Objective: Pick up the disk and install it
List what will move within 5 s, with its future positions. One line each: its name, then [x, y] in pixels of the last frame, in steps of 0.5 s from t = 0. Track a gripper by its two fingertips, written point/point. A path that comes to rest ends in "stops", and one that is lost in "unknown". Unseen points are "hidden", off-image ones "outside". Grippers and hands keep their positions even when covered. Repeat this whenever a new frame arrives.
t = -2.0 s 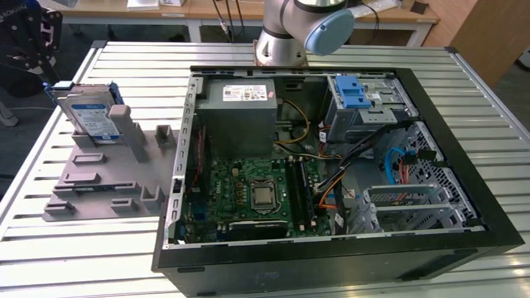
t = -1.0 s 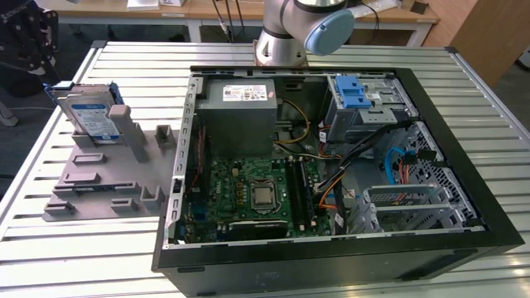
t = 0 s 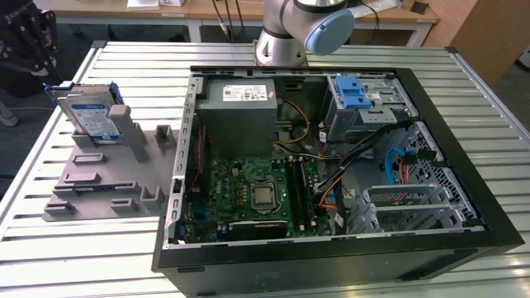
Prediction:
gripper: [58, 87]/[58, 88] [60, 88]/[60, 88] [64, 87]/[64, 87] [68, 86]/[65, 91] [70, 82]/[60, 96] [71, 78]/[58, 99] [71, 79]/[59, 100] [71, 80]/[59, 100] [71, 81]/[59, 101] stops

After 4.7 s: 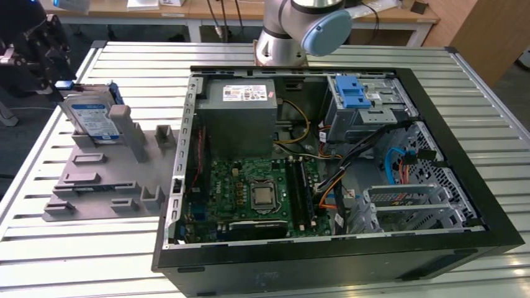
gripper: [73, 84]/[61, 104] [73, 84]/[62, 105] [74, 85]/[63, 106] [74, 86]/[63, 107] [75, 89]/[63, 109] [76, 91]/[65, 111] [77, 91]/[67, 111] [79, 92]/[68, 113] [79, 100]/[72, 113] stops

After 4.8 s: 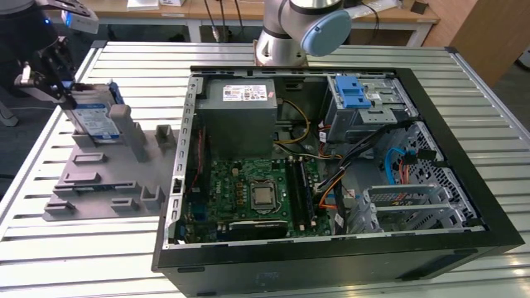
hard disk in blue caddy: [89, 111] [88, 110] [87, 108] [87, 107] [86, 106] [86, 105] [86, 104] [85, 103] stops
gripper: [78, 101]/[73, 111] [77, 100]/[72, 110] [76, 98]/[71, 108] [75, 97]/[70, 107] [74, 96]/[69, 106] [74, 95]/[68, 105] [73, 93]/[68, 103] [72, 92]/[67, 102] [71, 91]/[66, 101] stops

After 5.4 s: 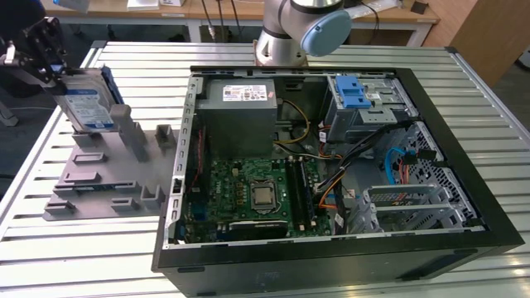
hard disk in blue caddy: [84, 99] [83, 98] [83, 97] [82, 96] [82, 95] [81, 94] [81, 93] [81, 92] [80, 90] [78, 87] [77, 85]
gripper: [69, 87]/[63, 97] [68, 86]/[63, 96] [67, 85]/[62, 95] [67, 83]/[61, 93] [66, 82]/[60, 92] [65, 81]/[59, 91] [65, 80]/[59, 90] [64, 79]/[58, 89] [62, 76]/[56, 86] [60, 74]/[54, 84] [59, 72]/[52, 82]

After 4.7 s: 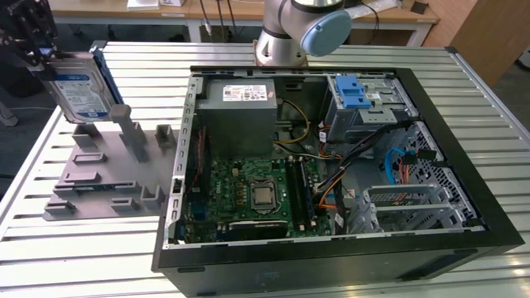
hard disk in blue caddy: [78, 86] [77, 84] [76, 82] [76, 80] [75, 78] [74, 76] [72, 73] [71, 71] [71, 69] stops
gripper: [60, 73]/[53, 83] [58, 71]/[52, 81] [57, 68]/[50, 78] [55, 66]/[48, 76] [53, 63]/[47, 73] [52, 61]/[45, 71] [50, 58]/[43, 68] [48, 56]/[41, 66] [47, 54]/[40, 64] [45, 51]/[38, 61] [44, 49]/[37, 59]

